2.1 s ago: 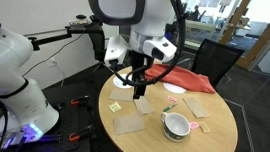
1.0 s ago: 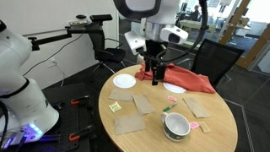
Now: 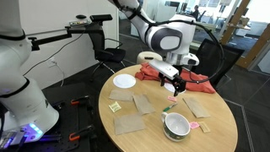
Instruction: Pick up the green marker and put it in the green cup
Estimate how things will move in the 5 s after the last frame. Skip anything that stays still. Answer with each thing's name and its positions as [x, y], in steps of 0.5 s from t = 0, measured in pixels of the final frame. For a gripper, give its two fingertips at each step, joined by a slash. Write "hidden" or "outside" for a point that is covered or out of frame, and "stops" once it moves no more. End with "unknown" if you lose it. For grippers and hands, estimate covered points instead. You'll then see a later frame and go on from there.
green marker: [170, 107] [170, 107] [170, 107] [170, 107] [170, 107] [170, 107] [170, 107] [170, 107] [172, 106] [174, 103] [176, 96]
gripper: [175, 95]/[163, 86] [176, 100]/[164, 92] [176, 102]/[164, 93] [176, 102]/[164, 94] [178, 105]/[167, 97] [179, 106]/[169, 98] [179, 108]/[170, 100] [177, 109]/[173, 105] [176, 107]/[174, 105] [178, 103]/[177, 102] [180, 96]/[179, 95]

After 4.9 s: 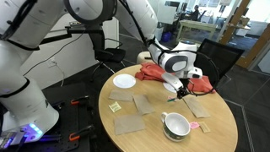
green marker: [176, 98] [174, 91] [169, 87] [169, 88] [174, 92] [179, 93] [182, 95] [182, 97] [184, 102] [186, 108] [185, 113]
gripper: [180, 98]/[179, 97] [178, 91]/[177, 90] [175, 86]/[173, 85] [174, 88]/[173, 87] [179, 92]/[178, 91] [184, 93]/[183, 92] [186, 95]/[187, 94] [185, 97]/[186, 96] [187, 102]/[188, 102] [187, 108]/[189, 108] [187, 113]/[189, 112]

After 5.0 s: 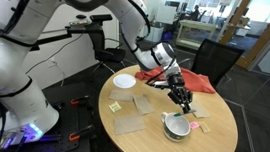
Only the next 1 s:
green marker: [185, 113] [182, 125] [177, 129]
gripper: [187, 113]/[189, 112] [186, 117]/[190, 117] [182, 115]/[194, 114]

